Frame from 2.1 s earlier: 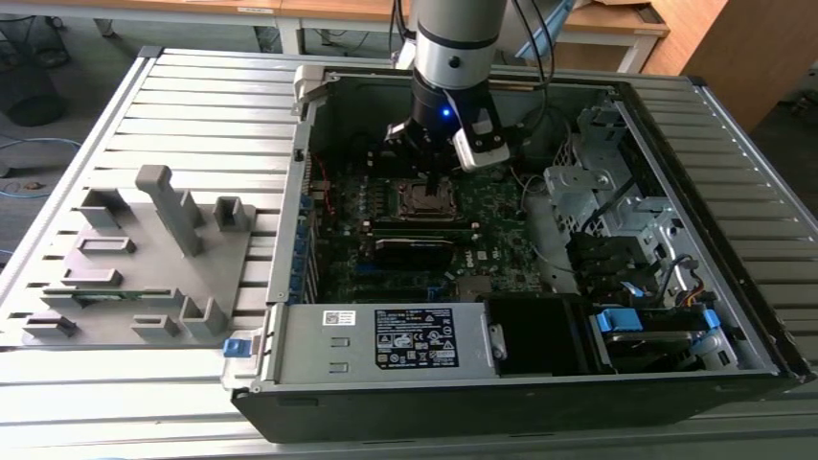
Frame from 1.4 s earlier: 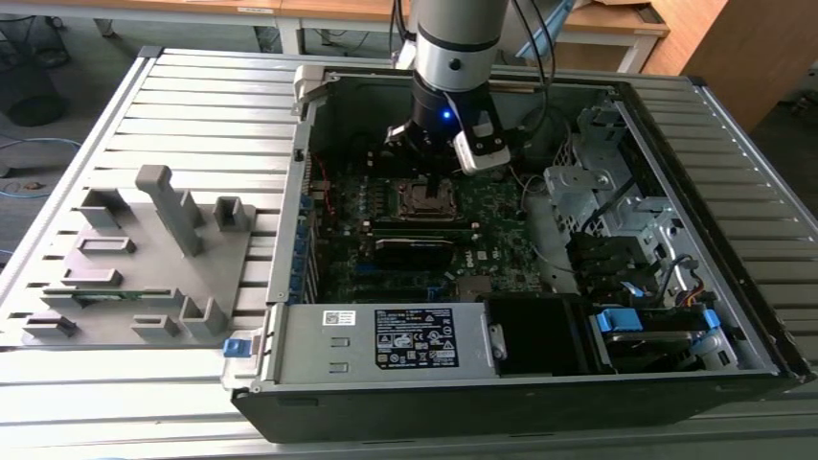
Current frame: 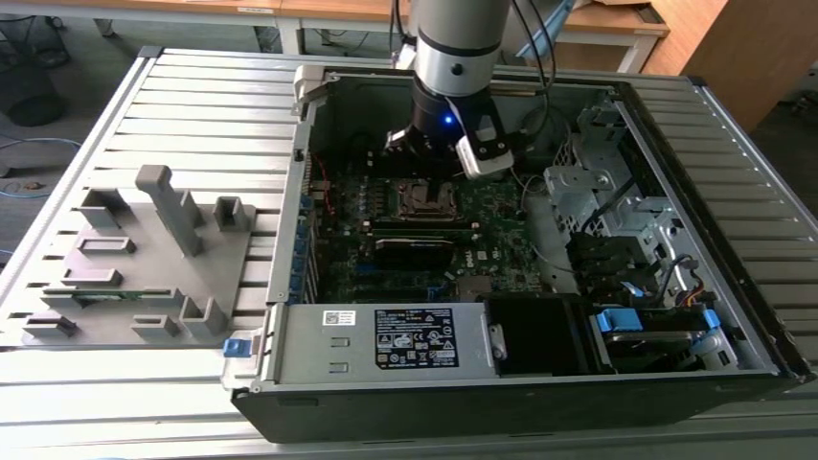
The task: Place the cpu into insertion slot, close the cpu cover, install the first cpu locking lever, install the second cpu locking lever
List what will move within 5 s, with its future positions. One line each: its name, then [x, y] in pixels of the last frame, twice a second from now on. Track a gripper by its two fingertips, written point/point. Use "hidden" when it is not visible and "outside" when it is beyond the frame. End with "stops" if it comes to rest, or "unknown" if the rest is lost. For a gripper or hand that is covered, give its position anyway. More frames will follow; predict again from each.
gripper: [437, 199]/[437, 199] [437, 200]/[437, 200] [434, 202]/[433, 202] [432, 203]/[431, 203] [429, 206]/[428, 206] [426, 209]/[425, 209] [425, 211]/[424, 211] [424, 211]/[424, 211] [421, 213]/[420, 213] [417, 215]/[417, 215] [416, 219]/[415, 219]

